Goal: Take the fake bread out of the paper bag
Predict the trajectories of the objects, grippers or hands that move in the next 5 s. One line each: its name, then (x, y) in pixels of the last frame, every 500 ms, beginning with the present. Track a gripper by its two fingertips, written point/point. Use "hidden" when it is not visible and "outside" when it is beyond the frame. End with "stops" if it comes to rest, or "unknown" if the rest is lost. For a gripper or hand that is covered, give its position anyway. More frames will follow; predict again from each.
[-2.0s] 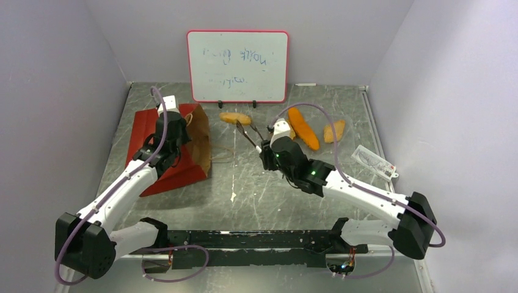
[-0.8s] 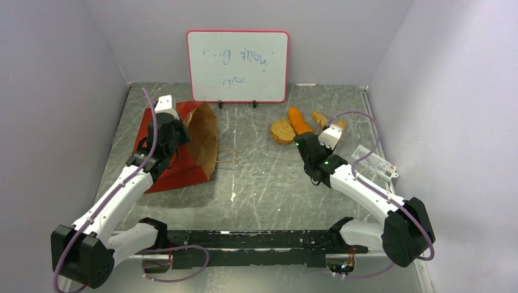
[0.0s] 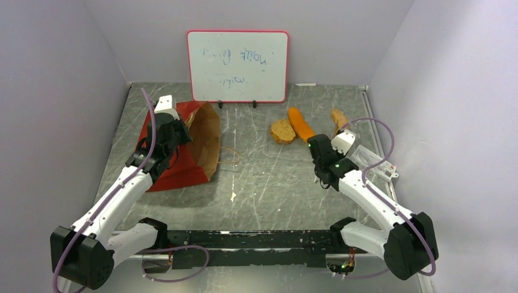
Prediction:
metal tongs with white handles: (328, 151) (329, 147) (321, 146) (313, 145) (313, 145) (312, 146) (312, 146) (306, 161) stops
small oval bread roll: (340, 121) (338, 121) (328, 120) (318, 120) (317, 121) (315, 121) (315, 122) stops
robot's right gripper: (324, 157)/(331, 161) (324, 151)/(332, 155) (311, 149)/(319, 151) (310, 149)/(318, 152) (310, 149)/(317, 151) (307, 149)/(317, 152) (306, 148)/(318, 152) (307, 147)/(319, 151) (305, 156)/(316, 160) (297, 157)/(308, 160) (298, 162)/(302, 163)

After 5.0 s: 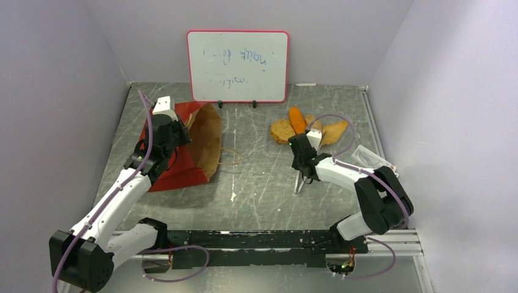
red paper bag: (179, 146) (178, 148) (188, 149) (198, 147) (203, 145) (204, 150) (194, 153) (193, 152) (194, 148) (194, 146) (191, 145)
metal tongs with white handles: (306, 163) (306, 161) (285, 165) (256, 170) (236, 176) (228, 184) (219, 189) (217, 188) (220, 185) (219, 181) (221, 180)
robot's left gripper: (185, 128)/(187, 127) (184, 130)/(186, 130) (193, 135)/(195, 135) (215, 140)/(216, 141) (219, 136)/(220, 137) (216, 142)/(218, 143) (207, 144)/(209, 145) (206, 141)/(208, 142) (208, 139)/(211, 140) (206, 134)/(208, 134) (203, 133)/(205, 133)
robot's right gripper: (298, 162)/(302, 163) (301, 159)/(303, 159) (278, 161)/(280, 161) (253, 185)/(255, 184) (242, 194)/(243, 193) (228, 190)/(229, 189) (217, 196)/(218, 195) (213, 194)/(214, 194) (217, 188)/(218, 187) (217, 183)/(218, 182) (215, 182)/(224, 177)

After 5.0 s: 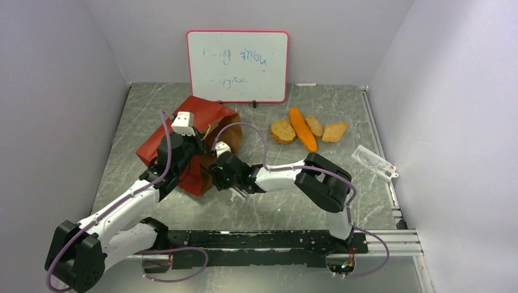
red paper bag: (191, 145) (191, 145) (190, 145) (193, 146) (194, 146) (195, 149) (195, 154) (194, 160) (191, 161) (185, 159) (182, 156)
metal tongs with white handles: (221, 180) (221, 178) (222, 177) (223, 177) (226, 175) (221, 179) (218, 184) (215, 191) (208, 192) (197, 190) (194, 189)
robot's left gripper: (203, 133)/(205, 133) (203, 134)/(205, 134) (202, 135)/(204, 135) (207, 137)/(209, 138) (208, 139)/(210, 139) (203, 133)/(204, 134) (202, 144)/(203, 145) (198, 154)/(200, 155) (201, 156)/(202, 157) (199, 155)/(200, 156) (194, 150)/(196, 151)
robot's right gripper: (215, 182)/(223, 177) (227, 187)/(238, 180) (227, 187)/(240, 177) (226, 186)/(239, 175) (230, 181)/(236, 176) (228, 183)/(233, 178) (225, 194)/(230, 189) (222, 198)/(226, 193) (215, 199)/(219, 194) (201, 194)/(205, 189) (195, 191)/(202, 184)

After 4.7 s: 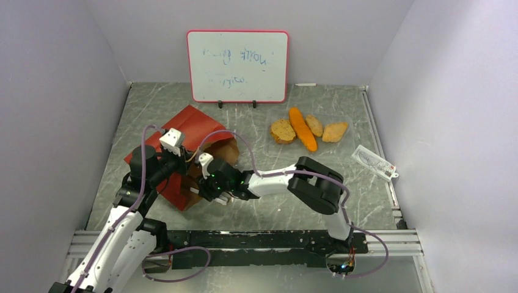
red paper bag: (184, 157) (181, 156) (179, 155) (178, 155) (176, 156) (189, 151) (202, 146) (201, 144) stops
metal tongs with white handles: (193, 190) (194, 188) (195, 185) (201, 182) (208, 178) (214, 180) (219, 181) (215, 177) (212, 173) (211, 172) (209, 170)
robot's left gripper: (196, 153)/(198, 154) (193, 149)/(194, 150) (189, 147)/(191, 148) (186, 145)/(188, 145) (187, 144)/(188, 144) (208, 139)/(210, 140) (211, 138)/(212, 139) (212, 138)/(213, 139) (209, 137)/(211, 138) (210, 135)/(211, 136) (210, 132)/(212, 133)
robot's right gripper: (200, 194)/(206, 188) (195, 189)/(199, 185) (200, 189)/(202, 187) (218, 176)/(219, 174) (215, 183)/(217, 181) (213, 191)/(217, 186) (223, 189)/(228, 185) (216, 183)/(222, 178) (214, 181)/(221, 174) (212, 178)/(219, 171) (209, 174)/(217, 167)

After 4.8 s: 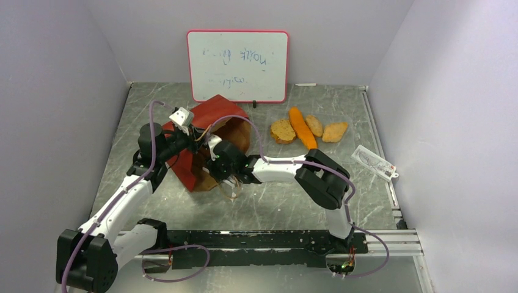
red paper bag: (201, 142) (199, 140) (197, 138) (193, 135) (199, 139) (202, 140) (196, 144) (192, 146) stops
metal tongs with white handles: (210, 171) (208, 168) (205, 165) (203, 163) (214, 169) (225, 174) (233, 172) (237, 175) (236, 182) (239, 188) (236, 182)
robot's left gripper: (210, 132)/(212, 133) (208, 130)/(209, 131) (207, 130)/(208, 131) (205, 127)/(207, 128) (205, 134)/(207, 135) (205, 138)/(206, 139) (204, 142)/(206, 143) (198, 137)/(200, 138) stops
robot's right gripper: (210, 175)/(217, 168) (205, 171)/(213, 164) (201, 170)/(209, 163) (201, 167)/(202, 166) (212, 174)/(213, 172) (223, 175)/(225, 174) (233, 173)/(235, 171) (241, 174)/(243, 173) (234, 186)/(237, 183) (237, 194)/(242, 190) (235, 187)/(243, 184)

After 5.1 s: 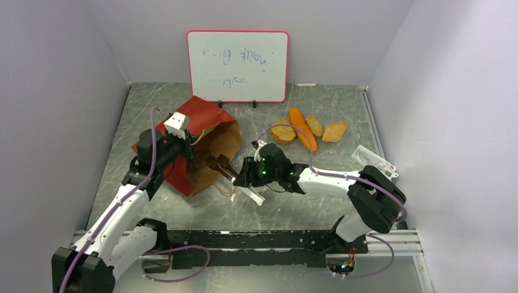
red paper bag: (189, 146) (190, 146) (191, 147) (191, 148) (192, 148) (192, 148) (191, 147) (183, 142) (181, 136) (183, 129) (185, 123)
metal tongs with white handles: (236, 180) (233, 181) (232, 180) (230, 177) (227, 174) (222, 170) (222, 168) (230, 161) (246, 149) (264, 137) (286, 134)
dark brown bread piece: hidden hidden hidden hidden hidden hidden hidden (213, 133) (229, 119) (252, 102) (283, 96)
robot's left gripper: (198, 137)/(200, 138) (199, 137)/(200, 138) (199, 137)/(200, 137) (200, 137)/(201, 138) (201, 139)/(202, 140) (202, 140)/(203, 141) (201, 138)/(203, 139) (191, 128)/(192, 129) (179, 110)/(181, 110) (175, 109)/(177, 109) (173, 101)/(175, 101)
robot's right gripper: (234, 184)/(241, 183) (231, 185)/(236, 188) (230, 179)/(234, 183) (231, 178)/(235, 184) (226, 175)/(230, 181) (221, 170)/(225, 176) (222, 171)/(223, 173) (229, 161)/(231, 164) (247, 158)/(251, 159) (261, 138)/(266, 139) (286, 136)/(292, 137)

